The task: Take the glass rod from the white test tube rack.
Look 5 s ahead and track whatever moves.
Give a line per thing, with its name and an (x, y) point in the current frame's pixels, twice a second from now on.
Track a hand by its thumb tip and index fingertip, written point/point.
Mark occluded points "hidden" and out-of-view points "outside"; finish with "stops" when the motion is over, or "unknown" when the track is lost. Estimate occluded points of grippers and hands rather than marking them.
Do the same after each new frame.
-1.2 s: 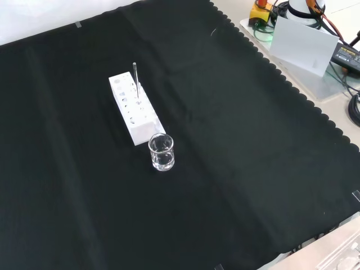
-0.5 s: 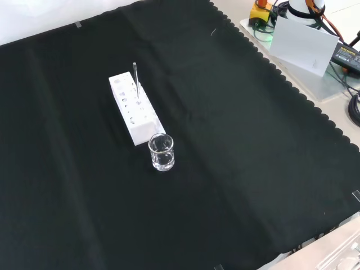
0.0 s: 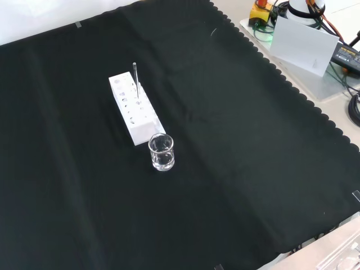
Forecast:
white and black robot hand: outside outside outside outside outside outside (169, 10)/(130, 5) (164, 21)/(126, 17) (159, 33)/(121, 30) (156, 42)/(119, 39) (153, 48)/(117, 46)

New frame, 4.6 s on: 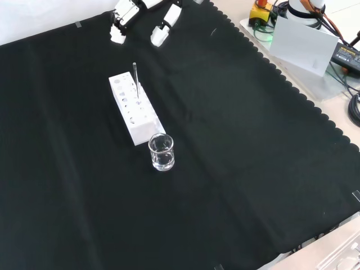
clear glass rod: (138, 93) (138, 93) (138, 93) (138, 93) (138, 93) (138, 93) (137, 91) (135, 85) (134, 79) (137, 65) (141, 48)
white and black robot hand: (155, 43)/(119, 41) (152, 49)/(116, 47) (154, 60)/(119, 59) (151, 65)/(118, 65) (149, 66)/(122, 67) (147, 68)/(126, 69) (144, 68)/(128, 68) (140, 63)/(126, 64) (135, 59)/(125, 59) (140, 43)/(130, 43) (147, 24)/(137, 24)

